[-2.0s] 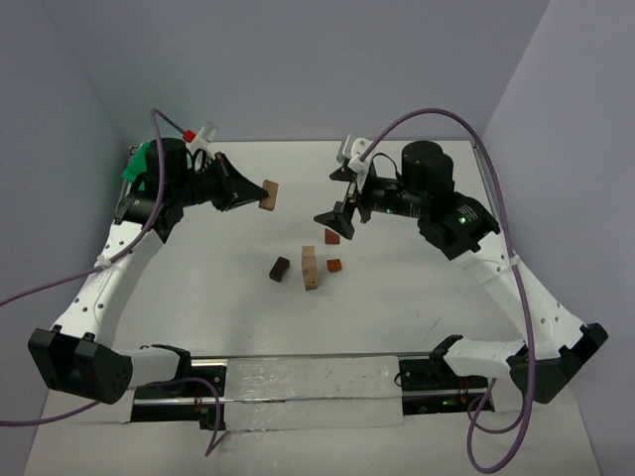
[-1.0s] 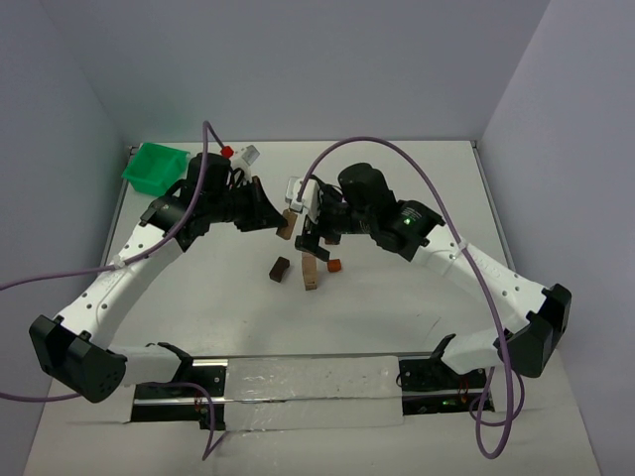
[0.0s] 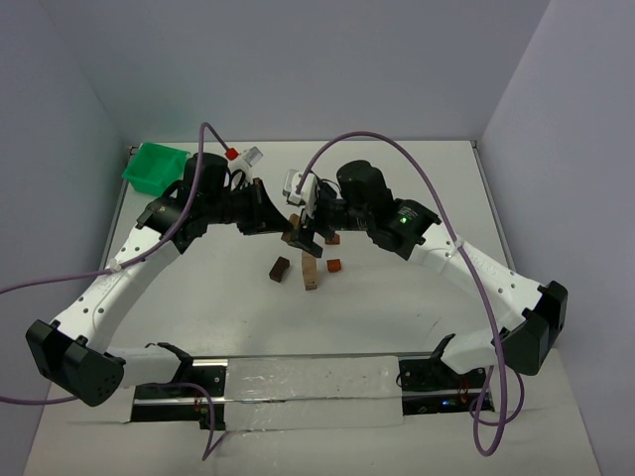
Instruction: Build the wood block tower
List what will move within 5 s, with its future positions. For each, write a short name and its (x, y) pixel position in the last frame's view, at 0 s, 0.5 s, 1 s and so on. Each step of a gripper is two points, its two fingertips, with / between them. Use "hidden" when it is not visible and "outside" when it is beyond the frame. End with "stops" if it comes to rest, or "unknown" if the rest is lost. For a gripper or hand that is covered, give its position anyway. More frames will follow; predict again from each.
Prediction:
brown rectangular wood block: (292, 228) (292, 226) (292, 225) (295, 225) (305, 229) (315, 233) (316, 236) (311, 242) (311, 250) stops
robot's left gripper: (291, 226)/(291, 226) (291, 224)/(291, 224) (291, 222)/(291, 222) (266, 219)/(288, 211) (217, 192)/(237, 187) (210, 196)/(226, 188) (204, 194)/(220, 186) stops
robot's right gripper: (288, 242)/(297, 204) (288, 239)/(296, 207) (288, 236)/(295, 208) (298, 233)/(304, 206) (332, 231)/(331, 206) (328, 244)/(322, 220) (316, 247)/(313, 224) (309, 252)/(306, 229) (312, 261)/(308, 238) stops

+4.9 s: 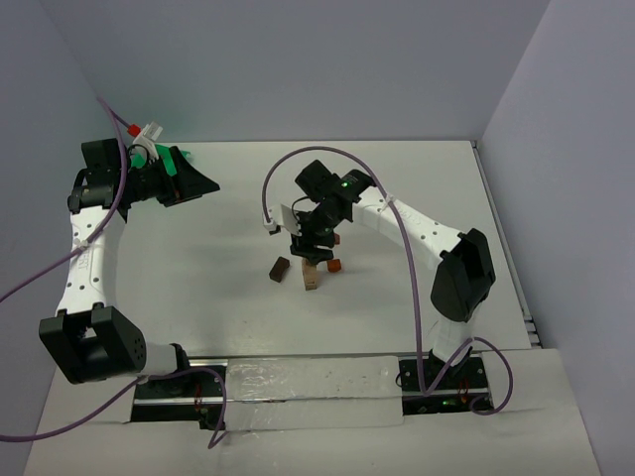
robot's left gripper: (202, 192)/(218, 185) (202, 193)/(218, 186) (202, 193)/(218, 186) (202, 193)/(218, 186) (203, 193)/(218, 186) (202, 195)/(218, 189) (233, 222)/(244, 224) (259, 244)/(270, 249) (256, 242)/(272, 251) (253, 237)/(268, 245) (254, 237)/(268, 244)
robot's right gripper: (311, 264)/(307, 241) (311, 265)/(307, 243) (310, 265)/(306, 243) (309, 267)/(305, 243) (309, 269)/(304, 241) (307, 267)/(302, 234) (327, 247)/(332, 212) (339, 264)/(352, 235) (346, 266)/(361, 242) (347, 264)/(351, 239) (347, 266)/(346, 241)

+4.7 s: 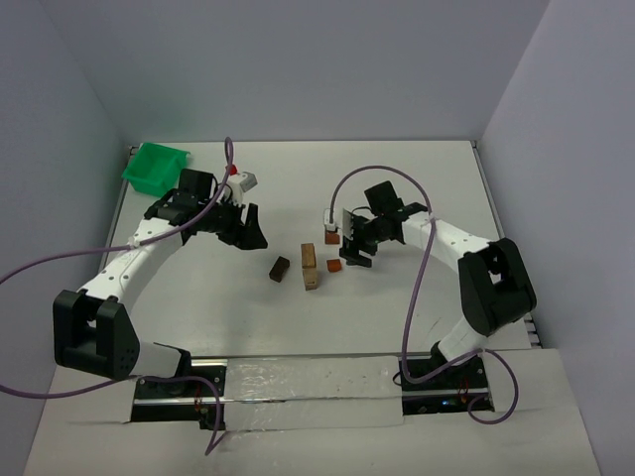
small red-orange wood cube: (334, 265) (334, 265) (334, 265) (334, 265) (334, 265) (334, 265) (334, 265) (335, 265) (337, 265) (346, 256) (357, 225)
robot's left gripper: (252, 237)/(268, 244) (254, 237)/(269, 244) (254, 236)/(269, 243) (254, 236)/(268, 243) (253, 236)/(268, 243) (252, 236)/(268, 243) (251, 235)/(269, 243) (251, 235)/(269, 242) (251, 234)/(269, 242) (250, 233)/(268, 241) (228, 209)/(241, 218)
robot's right gripper: (348, 264)/(349, 238) (345, 266)/(345, 242) (341, 270)/(348, 251) (343, 261)/(359, 251) (337, 259)/(357, 254) (331, 260)/(354, 256) (330, 264)/(353, 260) (326, 263)/(349, 260) (328, 265)/(348, 262) (336, 260)/(349, 259) (351, 222)/(361, 224)

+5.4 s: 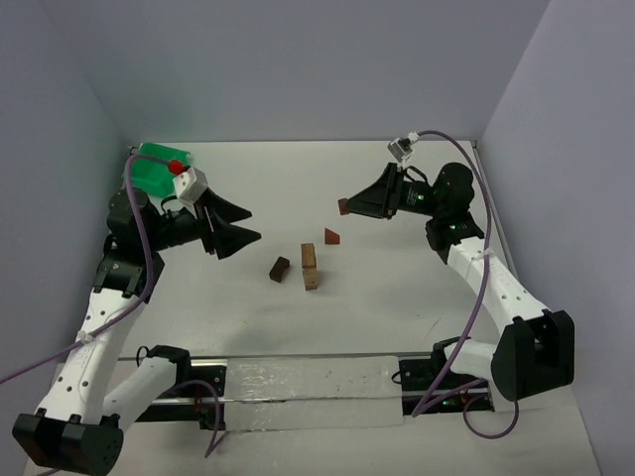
small red-orange wood cube: (344, 206) (344, 206) (342, 208) (340, 209) (340, 209) (330, 212) (308, 223) (301, 234) (297, 241) (286, 247) (269, 251)
robot's left gripper: (251, 212)/(260, 232) (299, 204)/(308, 224) (329, 198)/(336, 223) (336, 202)/(343, 224) (337, 203)/(342, 217) (331, 206)/(336, 216) (301, 218)/(310, 221) (301, 237)/(311, 236) (291, 242)/(301, 237) (289, 248)/(299, 244) (257, 244)/(267, 240)
robot's right gripper: (342, 203)/(342, 205) (345, 200)/(340, 206) (341, 201)/(336, 209) (340, 203)/(334, 211) (338, 204)/(333, 213) (338, 200)/(330, 219) (353, 182)/(366, 187) (374, 191)/(393, 200) (374, 193)/(394, 201) (375, 195)/(397, 202) (373, 199)/(396, 204)

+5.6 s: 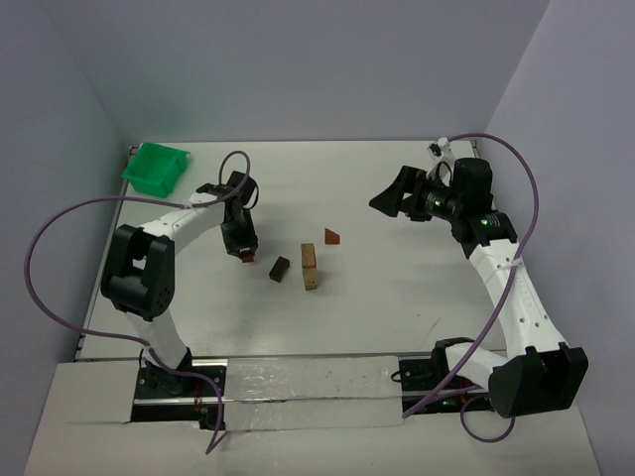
robot's left gripper: (242, 257)/(252, 254) (243, 261)/(253, 257) (244, 265)/(254, 262) (236, 269)/(264, 260) (196, 218)/(222, 197) (137, 213)/(157, 184) (141, 226)/(162, 199) (145, 234)/(166, 207) stops
robot's right gripper: (370, 202)/(394, 205) (369, 202)/(394, 205) (359, 196)/(385, 194) (333, 185)/(362, 175) (287, 179)/(321, 164) (237, 205)/(272, 194) (236, 241)/(267, 234) (237, 253)/(267, 249) (237, 261)/(265, 258) (239, 266)/(264, 263) (245, 266)/(258, 264)

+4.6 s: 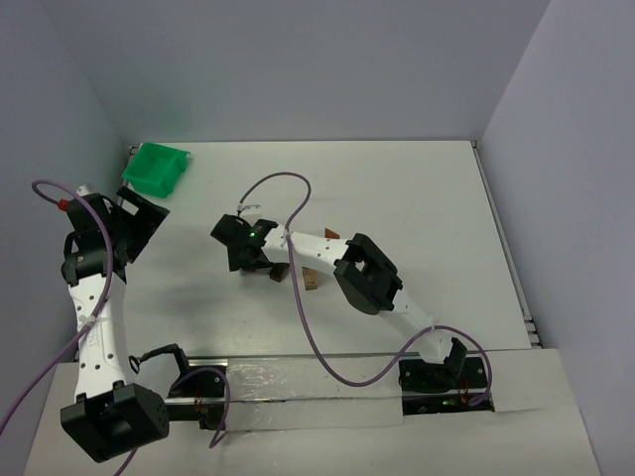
robot's right gripper: (240, 266)/(263, 263) (245, 266)/(257, 264) (249, 261)/(262, 258) (276, 240)/(290, 238) (303, 247)/(317, 245) (302, 251)/(315, 250) stops

